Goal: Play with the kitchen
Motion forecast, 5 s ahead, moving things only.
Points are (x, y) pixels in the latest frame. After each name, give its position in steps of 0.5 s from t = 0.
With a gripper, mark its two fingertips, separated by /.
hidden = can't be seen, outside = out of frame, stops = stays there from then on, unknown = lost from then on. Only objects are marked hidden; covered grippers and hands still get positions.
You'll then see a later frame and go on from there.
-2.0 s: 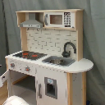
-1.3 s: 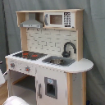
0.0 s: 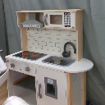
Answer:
white robot gripper: (2, 51)/(9, 61) (2, 48)/(9, 58) (2, 45)/(10, 53) (2, 42)/(10, 49) (1, 39)/(9, 45) (0, 36)/(8, 41) (0, 33)/(8, 36) (0, 32)/(9, 34) (4, 31)/(12, 32) (9, 30)/(18, 31) (14, 29)/(23, 30)

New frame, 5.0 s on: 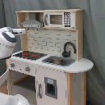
white toy microwave door: (59, 20) (59, 20) (59, 20) (59, 20) (59, 20) (59, 20) (59, 20) (59, 20) (58, 20) (58, 20) (57, 20)
white robot gripper: (14, 29)/(23, 30) (22, 27)/(31, 27) (31, 24)/(41, 24) (38, 25)/(47, 25) (40, 23)/(49, 24) (43, 23)/(49, 23) (45, 23)/(47, 23) (45, 23)/(46, 23) (43, 23)/(45, 23) (42, 23)/(44, 23) (42, 24)/(43, 24)

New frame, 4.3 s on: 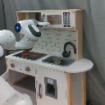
white robot gripper: (43, 23)/(44, 23) (42, 23)/(44, 24) (41, 24)/(43, 24) (40, 24)/(44, 24) (37, 23)/(46, 23) (31, 16)/(41, 16) (25, 11)/(34, 12) (19, 9)/(29, 9) (15, 7)/(26, 8) (14, 8)/(25, 9) (13, 8)/(24, 10)

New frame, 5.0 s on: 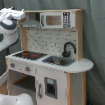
white robot gripper: (13, 8)/(24, 10) (12, 9)/(23, 12) (12, 10)/(22, 14) (11, 11)/(21, 16) (10, 11)/(20, 17) (10, 10)/(19, 17) (10, 9)/(19, 18) (11, 9)/(20, 19) (13, 10)/(21, 20) (15, 12)/(22, 23) (17, 13)/(23, 23)

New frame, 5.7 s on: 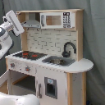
white robot gripper: (20, 13)/(26, 22) (25, 15)/(29, 21) (32, 20)/(32, 21) (40, 19)/(40, 20) (44, 19)/(44, 20) (44, 19)/(44, 20) (44, 20)/(44, 21) (46, 20)/(46, 21) (47, 20)/(47, 22) (46, 20)/(46, 25) (44, 19)/(45, 27)

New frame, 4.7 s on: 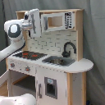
white robot gripper: (46, 19)/(46, 26) (43, 18)/(44, 27) (41, 17)/(42, 29) (36, 16)/(38, 29) (21, 18)/(24, 30) (11, 21)/(15, 33) (4, 26)/(9, 38) (0, 32)/(5, 43) (0, 38)/(5, 49) (0, 43)/(7, 54) (1, 47)/(8, 59)

